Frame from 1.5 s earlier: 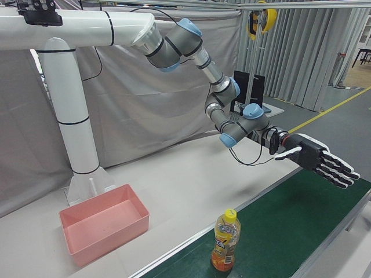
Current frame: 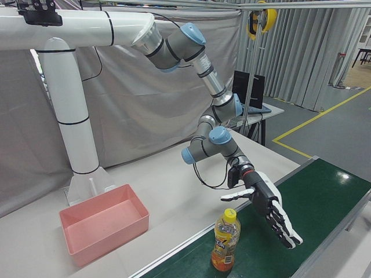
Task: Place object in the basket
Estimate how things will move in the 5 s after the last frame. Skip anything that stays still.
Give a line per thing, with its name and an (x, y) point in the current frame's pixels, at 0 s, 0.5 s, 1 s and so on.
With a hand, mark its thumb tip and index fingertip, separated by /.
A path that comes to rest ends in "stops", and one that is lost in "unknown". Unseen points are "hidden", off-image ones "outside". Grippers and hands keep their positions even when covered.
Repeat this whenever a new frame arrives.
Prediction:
iced tea bottle with yellow cap: (225, 242) (225, 242) (225, 242) (225, 242) (225, 242) (209, 237) (170, 224) (133, 211) (107, 207) (108, 210) (114, 213)
five-fingered robot hand: (221, 199)/(302, 242) (210, 210)/(292, 258) (205, 217)/(288, 268) (203, 223)/(287, 276) (207, 233)/(250, 259) (195, 234)/(202, 241) (156, 220)/(162, 233) (119, 206)/(123, 226) (96, 196)/(93, 219) (96, 193)/(94, 224) (100, 192)/(101, 232)

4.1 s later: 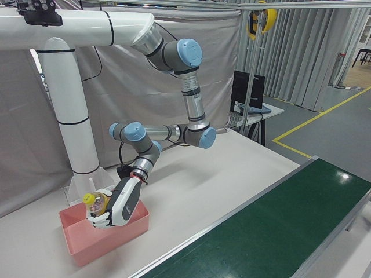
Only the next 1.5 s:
iced tea bottle with yellow cap: (104, 207) (109, 210) (114, 214) (120, 217)
five-fingered robot hand: (93, 194)/(89, 218) (97, 193)/(95, 226) (101, 192)/(102, 233) (105, 191)/(109, 240)

